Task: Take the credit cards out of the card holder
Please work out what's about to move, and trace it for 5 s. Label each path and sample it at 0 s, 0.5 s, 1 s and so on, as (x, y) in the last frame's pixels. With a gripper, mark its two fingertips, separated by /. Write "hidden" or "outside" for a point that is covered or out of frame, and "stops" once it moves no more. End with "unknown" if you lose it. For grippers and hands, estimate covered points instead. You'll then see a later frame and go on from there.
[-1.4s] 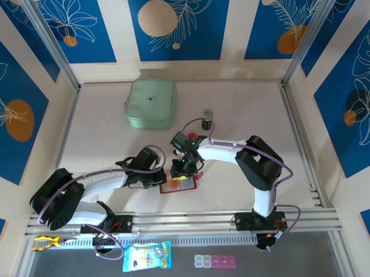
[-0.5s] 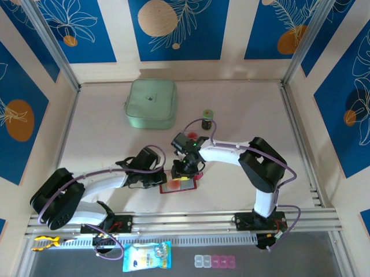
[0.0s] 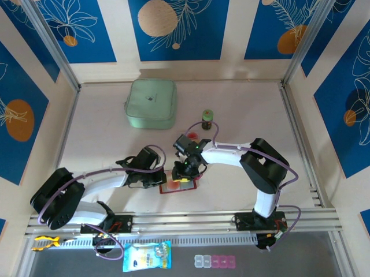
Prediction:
red and white credit card: (173, 181) (174, 181) (175, 180) (175, 179) (176, 179) (176, 179) (177, 179) (179, 179) (181, 179) (182, 179) (187, 176)
robot's left gripper: (165, 181)/(165, 181) (166, 181)/(166, 181) (166, 181)/(166, 181) (167, 181)/(167, 181) (167, 180)/(167, 180) (169, 180)/(169, 180) (169, 180)/(169, 180) (169, 180)/(169, 180) (168, 179)/(168, 179) (171, 177)/(171, 177) (174, 179)/(174, 179)
robot's right gripper: (176, 180)/(181, 180) (174, 179)/(179, 180) (176, 177)/(177, 177) (181, 176)/(182, 176) (181, 176)/(182, 176) (179, 175)/(181, 176) (179, 176)/(181, 176) (182, 176)/(183, 177) (184, 177)/(185, 177) (185, 177)/(186, 177) (191, 175)/(191, 175)

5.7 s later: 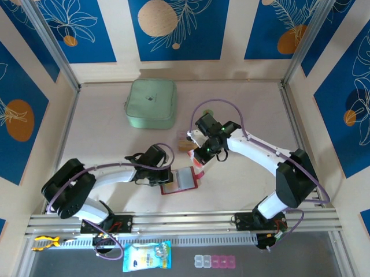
red and white credit card: (195, 159) (197, 135) (191, 128) (191, 132) (188, 135) hidden hidden (188, 135) stops
robot's left gripper: (172, 181)/(172, 181) (170, 178)/(171, 177) (163, 170)/(165, 170) (159, 171)/(160, 171) (159, 171)/(161, 171) (160, 173)/(162, 173) (163, 178)/(163, 178) (161, 181)/(161, 181) stops
robot's right gripper: (199, 159)/(199, 159) (200, 135)/(200, 135) (194, 127)/(194, 127) (194, 132)/(195, 130) (193, 131)/(194, 129) (186, 147)/(187, 146) (180, 166)/(181, 166) (177, 172)/(178, 172) (174, 178)/(175, 178) (169, 180)/(172, 180) (169, 180)/(173, 180)

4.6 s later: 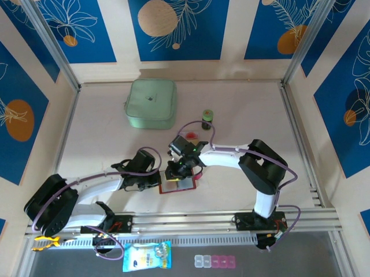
robot's left gripper: (160, 182)/(160, 182) (160, 182)/(160, 182) (160, 182)/(160, 182) (160, 182)/(160, 182) (160, 182)/(160, 182) (160, 182)/(160, 182) (160, 176)/(164, 175) (167, 177)/(171, 174) (170, 176)/(173, 175) (170, 177)/(174, 175) (178, 176)/(181, 174)
robot's right gripper: (168, 179)/(171, 179) (170, 180)/(174, 180) (176, 178)/(180, 179) (172, 177)/(175, 177) (171, 180)/(174, 180) (178, 178)/(180, 179) (179, 178)/(181, 179) (180, 178)/(181, 179) (179, 178)/(181, 178) (182, 171)/(184, 172) (188, 169)/(190, 169)

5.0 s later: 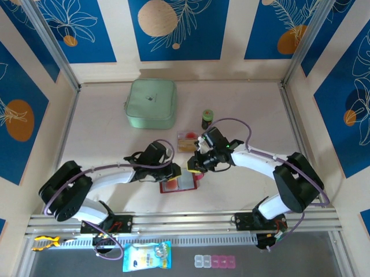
robot's left gripper: (178, 176)/(181, 174) (184, 176)/(188, 175) (188, 176)/(193, 174) (184, 178)/(189, 176) (176, 176)/(179, 175) (163, 181)/(163, 181) (163, 182)/(163, 182) (163, 183)/(163, 183) (164, 183)/(164, 183) (163, 183)/(163, 183) (166, 183)/(166, 183)
robot's right gripper: (188, 169)/(190, 169) (195, 169)/(198, 170) (199, 171)/(202, 172) (199, 174)/(201, 175) (188, 180)/(191, 180) (177, 180)/(179, 180) (172, 179)/(175, 180) (171, 180)/(176, 180) (173, 180)/(178, 180) (176, 179)/(181, 179) (178, 178)/(183, 178)

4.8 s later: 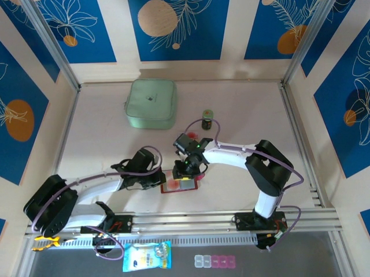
red and white credit card: (173, 181) (173, 181) (173, 181) (173, 181) (173, 181) (174, 181) (178, 181) (183, 179) stops
robot's right gripper: (177, 178)/(183, 178) (178, 178)/(183, 178) (177, 179)/(183, 180) (177, 179)/(181, 180) (178, 179)/(180, 180) (178, 180)/(179, 180) (183, 178)/(184, 179) (186, 176)/(187, 176) stops

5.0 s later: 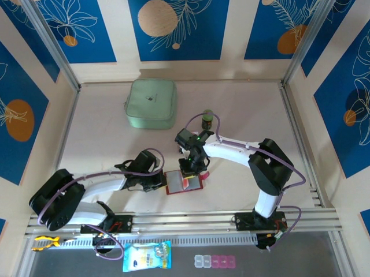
red and white credit card: (185, 180) (188, 173) (190, 166) (193, 156) (194, 133) (191, 127) (190, 130) (189, 133) stops
robot's left gripper: (166, 184)/(166, 184) (166, 184)/(166, 184) (165, 183)/(165, 183) (163, 179)/(163, 179) (158, 179)/(159, 178) (155, 178)/(157, 177) (154, 178)/(156, 177) (153, 177)/(155, 176) (139, 170)/(155, 165) (115, 158)/(136, 155) (102, 147)/(123, 148)
robot's right gripper: (186, 177)/(188, 177) (186, 176)/(187, 176) (188, 170)/(189, 170) (195, 156)/(195, 156) (195, 132)/(195, 131) (192, 126)/(192, 126) (192, 131)/(193, 130) (191, 134)/(191, 131) (193, 139)/(200, 123) (214, 144)/(230, 133) (235, 139)/(255, 138)

